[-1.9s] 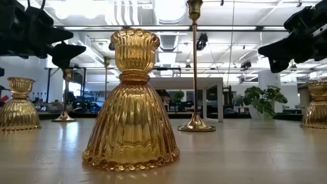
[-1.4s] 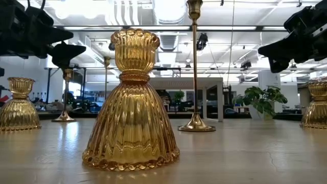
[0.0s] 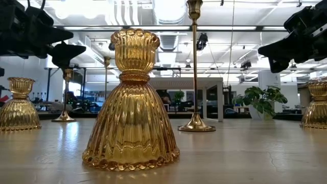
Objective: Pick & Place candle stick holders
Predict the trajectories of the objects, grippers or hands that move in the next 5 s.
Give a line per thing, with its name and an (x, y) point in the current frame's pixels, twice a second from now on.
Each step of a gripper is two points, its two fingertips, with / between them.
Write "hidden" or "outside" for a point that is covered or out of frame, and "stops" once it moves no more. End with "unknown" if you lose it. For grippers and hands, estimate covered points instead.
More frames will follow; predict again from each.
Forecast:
robot's right gripper: (259, 52)/(259, 52) (259, 52)/(259, 52) (259, 52)/(259, 52) (259, 50)/(258, 50) (258, 43)/(258, 43) (268, 1)/(268, 1) (226, 34)/(226, 34) (225, 45)/(225, 45) (250, 28)/(250, 28) (244, 29)/(244, 29) (220, 44)/(220, 49)

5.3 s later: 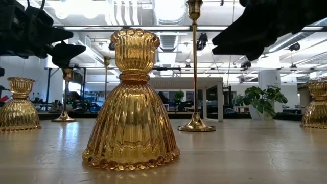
tall brass candlestick holder: (196, 65) (196, 65) (195, 54) (194, 29) (190, 23) (180, 35) (180, 50) (180, 53) stops
robot's right gripper: (212, 45)/(212, 53) (186, 52)/(189, 57) (190, 47)/(190, 48) (192, 9)/(192, 9) (186, 5)/(186, 5) (176, 27)/(176, 27) (176, 44)/(177, 44) (177, 47)/(177, 47) stops

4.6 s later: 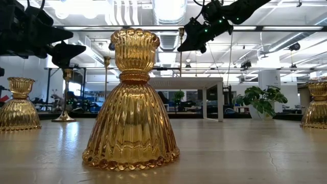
robot's right gripper: (178, 50)/(178, 50) (177, 49)/(177, 49) (175, 49)/(175, 49) (172, 51)/(172, 51) (174, 53)/(174, 53) (177, 53)/(177, 53) (177, 53)/(177, 53) (178, 53)/(178, 53) (177, 56)/(178, 57) (176, 54)/(180, 57) (180, 53)/(184, 57)

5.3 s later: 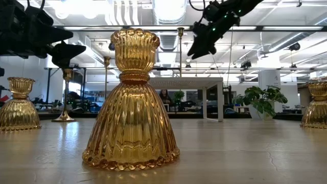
robot's right gripper: (188, 55)/(191, 58) (222, 30)/(223, 36) outside/(260, 3) outside outside outside outside outside outside outside outside

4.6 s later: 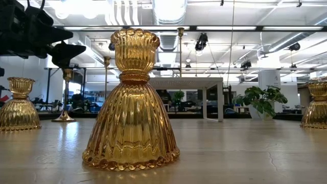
short brass candlestick holder: hidden hidden hidden hidden hidden hidden hidden (228, 19) (213, 25) (205, 38) (203, 49)
robot's right gripper: outside outside outside outside outside (282, 2)/(282, 2) (237, 15)/(237, 15) (225, 16)/(225, 16) (207, 21)/(207, 21) (200, 38)/(200, 39) (200, 53)/(200, 53)

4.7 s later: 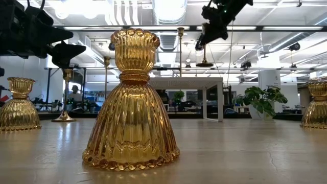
short brass candlestick holder: (205, 45) (202, 51) (199, 57) (197, 62) stops
robot's right gripper: (201, 45)/(201, 45) (197, 55)/(197, 55) (194, 58)/(194, 58) (194, 63)/(194, 63) (194, 65)/(194, 65) (193, 66)/(194, 66) (193, 66)/(193, 66) (193, 66)/(193, 66) (192, 66)/(193, 67) (192, 67)/(194, 68) (192, 67)/(195, 68)

